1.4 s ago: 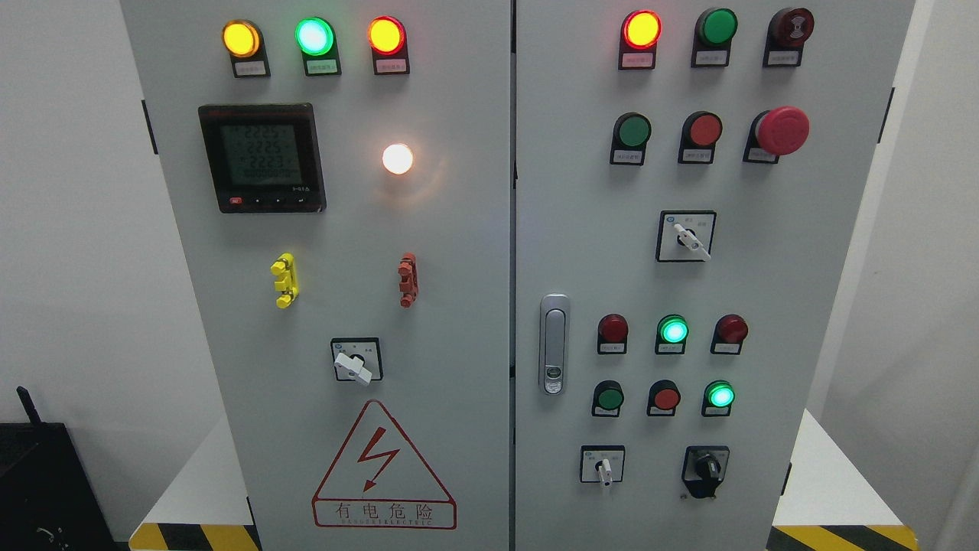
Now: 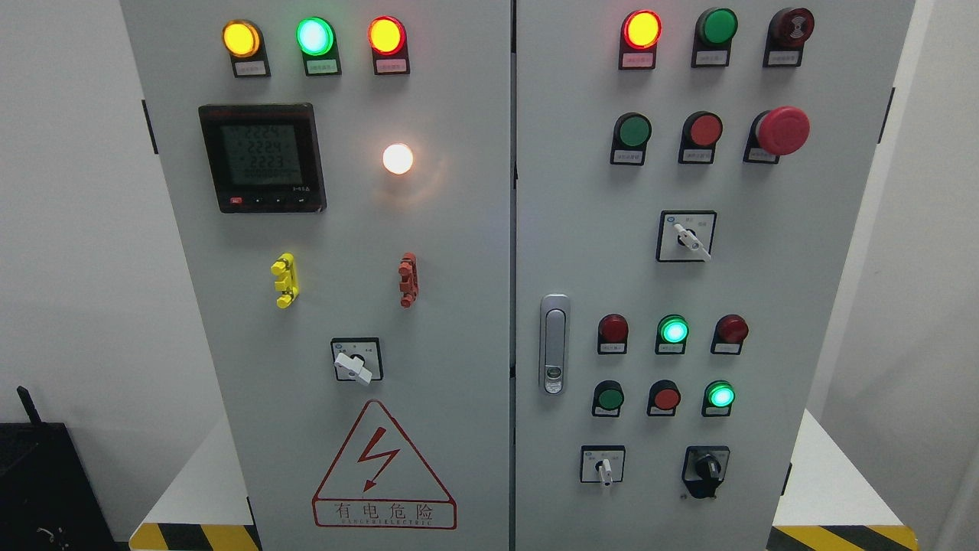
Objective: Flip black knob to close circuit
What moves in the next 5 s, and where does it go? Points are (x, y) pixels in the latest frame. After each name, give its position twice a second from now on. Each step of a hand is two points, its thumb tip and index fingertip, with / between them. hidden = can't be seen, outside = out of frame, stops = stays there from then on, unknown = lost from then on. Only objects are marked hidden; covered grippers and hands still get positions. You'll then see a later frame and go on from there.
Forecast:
right robot hand: outside outside outside outside (731, 549)/(786, 534) (702, 526)/(763, 504) (684, 508)/(748, 489) (683, 499)/(745, 483) stops

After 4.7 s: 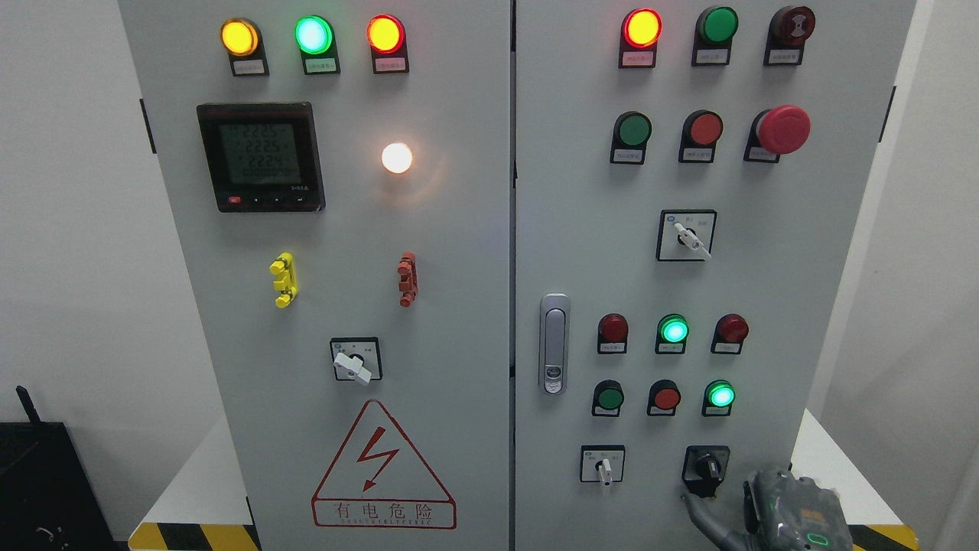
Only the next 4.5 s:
right robot hand: (684, 493)/(748, 482) (684, 491)/(748, 481) (692, 491)/(756, 478) (700, 490)/(764, 476) (710, 489)/(774, 475) (715, 488)/(780, 476) (709, 490)/(774, 479) (703, 508)/(763, 504) (714, 545)/(769, 549) outside

